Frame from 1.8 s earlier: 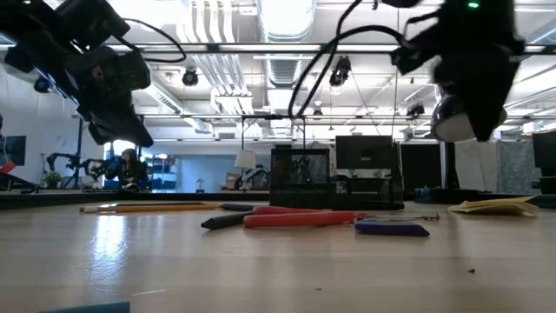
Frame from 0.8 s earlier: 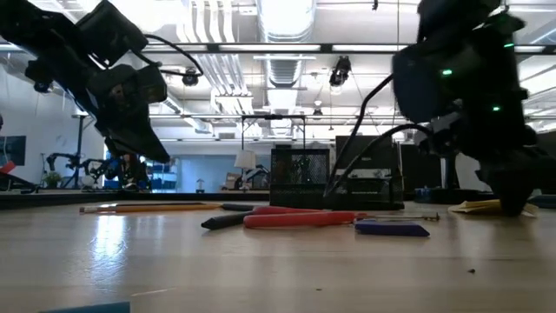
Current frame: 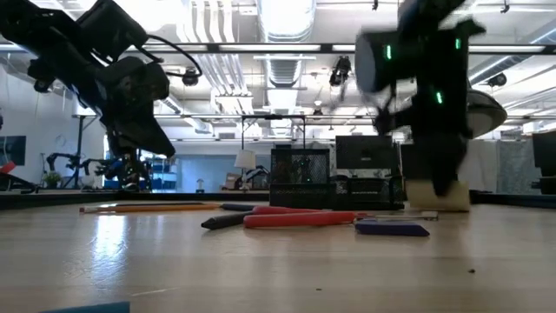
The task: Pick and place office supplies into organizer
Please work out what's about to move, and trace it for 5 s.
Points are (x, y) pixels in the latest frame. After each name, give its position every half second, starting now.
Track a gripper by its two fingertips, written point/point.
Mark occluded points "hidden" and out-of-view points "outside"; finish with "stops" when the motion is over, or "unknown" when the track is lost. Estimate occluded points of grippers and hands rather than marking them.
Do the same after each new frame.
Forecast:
yellow sticky note pad: (438, 196) (375, 116) (351, 163) (355, 182) (358, 196) stops
robot's right gripper: (441, 192)/(441, 192) (376, 106)/(377, 106) (354, 160)/(354, 159) (363, 192)/(361, 190) (386, 188)/(375, 181) (354, 197)/(329, 190) (339, 207)/(322, 203) (333, 208)/(321, 204) (333, 207)/(318, 204) (333, 219)/(321, 216) (314, 184)/(312, 183)

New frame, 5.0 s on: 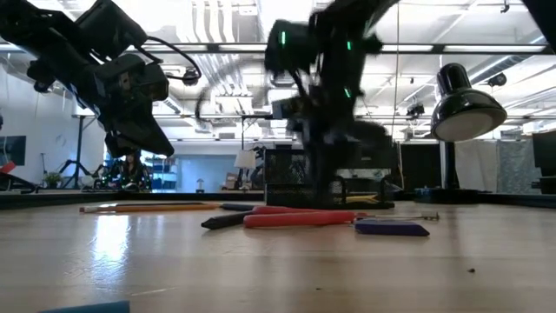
blue eraser: (89, 310) (89, 310) (89, 310) (89, 310) (89, 310) (89, 310) (89, 310) (89, 310) (89, 310) (89, 310) (129, 299)
robot's left gripper: (169, 150)/(169, 150) (170, 149)/(170, 149) (169, 150)/(169, 150) (169, 149)/(169, 149) (143, 111)/(143, 111) (171, 44)/(170, 44) (105, 1)/outside (66, 135)/outside (111, 216)/outside (76, 303)/outside (145, 227)/(102, 232)
robot's right gripper: (314, 184)/(312, 183) (306, 170)/(308, 169) (298, 174)/(304, 173) (349, 116)/(339, 125) (393, 122)/(404, 128) (519, 43)/(532, 47) outside outside outside stops

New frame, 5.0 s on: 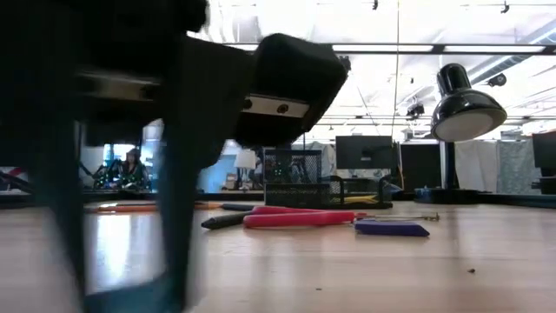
blue eraser: (129, 299) (201, 228) (273, 156) (283, 178) hidden hidden hidden hidden hidden hidden hidden
small metal binder clip: (429, 217) (429, 217) (429, 217) (429, 217) (429, 217) (429, 217) (429, 217) (429, 217) (429, 217) (432, 217) (447, 217)
robot's left gripper: (145, 227)/(102, 232) (306, 82)/(305, 80) (270, 155)/(271, 155) (278, 179)/(278, 179) (279, 177)/(282, 175) (227, 141)/(215, 138) (193, 166)/(184, 159) (194, 174)/(190, 169) (213, 157)/(211, 150) (215, 155)/(213, 148) (208, 163)/(206, 157)
robot's right gripper: outside outside (524, 92)/outside (509, 97)/(544, 93) (507, 97)/(541, 94) (512, 101)/(536, 100) (475, 182)/(477, 176) (476, 189)/(443, 183) (459, 216)/(423, 208) (462, 222)/(426, 215) (457, 224)/(432, 219)

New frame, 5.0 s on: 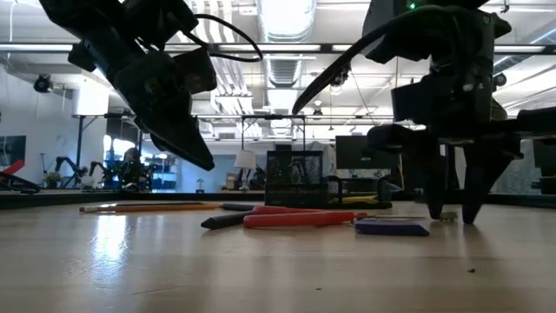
small metal binder clip: (447, 217) (447, 217) (434, 216) (434, 216) (434, 216) (434, 216) (436, 214) (440, 215) (441, 215) (368, 176) (321, 168)
robot's left gripper: (208, 163)/(206, 157) (208, 163)/(206, 157) (211, 159)/(212, 150) (207, 156)/(211, 143) (206, 155)/(209, 142) (216, 140)/(218, 125) (220, 133)/(223, 117) (219, 134)/(222, 118) (216, 138)/(219, 122) (194, 162)/(196, 153) (207, 126)/(206, 117)
robot's right gripper: (457, 224)/(432, 219) (448, 222)/(436, 220) (401, 166)/(401, 171) (448, 203)/(460, 200) (431, 207)/(445, 205) (428, 220)/(439, 216) (431, 217)/(436, 215) (438, 218)/(446, 215) (441, 217)/(446, 216) (331, 138)/(338, 140) (305, 176)/(312, 177)

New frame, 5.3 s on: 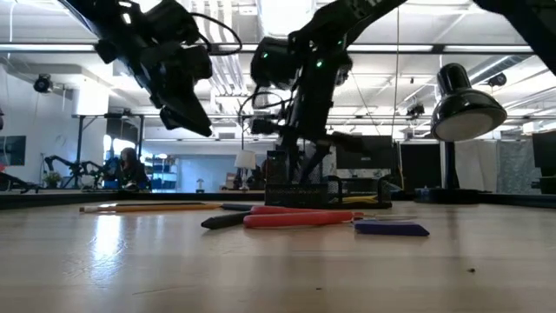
robot's left gripper: (208, 132)/(207, 125) (208, 135)/(207, 128) (186, 156)/(187, 148) (184, 166)/(185, 158) stops
robot's right gripper: (290, 185)/(297, 186) (285, 161)/(304, 163) (317, 190)/(304, 187) (310, 202)/(293, 201) (308, 213)/(291, 210) (308, 217)/(300, 216) (291, 185)/(289, 184) (301, 183)/(305, 183) (298, 182)/(303, 183) (297, 180)/(308, 180) (339, 161)/(333, 161)

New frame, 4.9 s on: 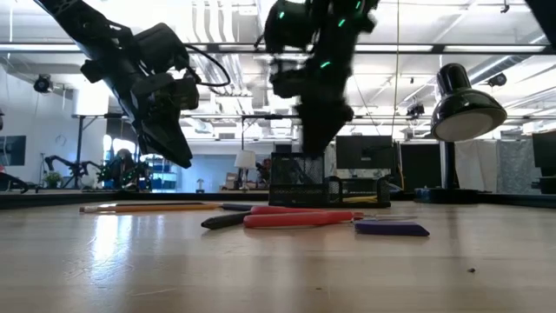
robot's right gripper: (309, 162)/(316, 161) (380, 182)/(376, 182) (374, 205)/(374, 205) (376, 214)/(377, 214) (375, 222)/(376, 222) (370, 223)/(369, 223) (365, 223)/(363, 222) (376, 194)/(376, 194) (319, 154)/(322, 155) (309, 183)/(314, 184) (314, 166)/(324, 166)

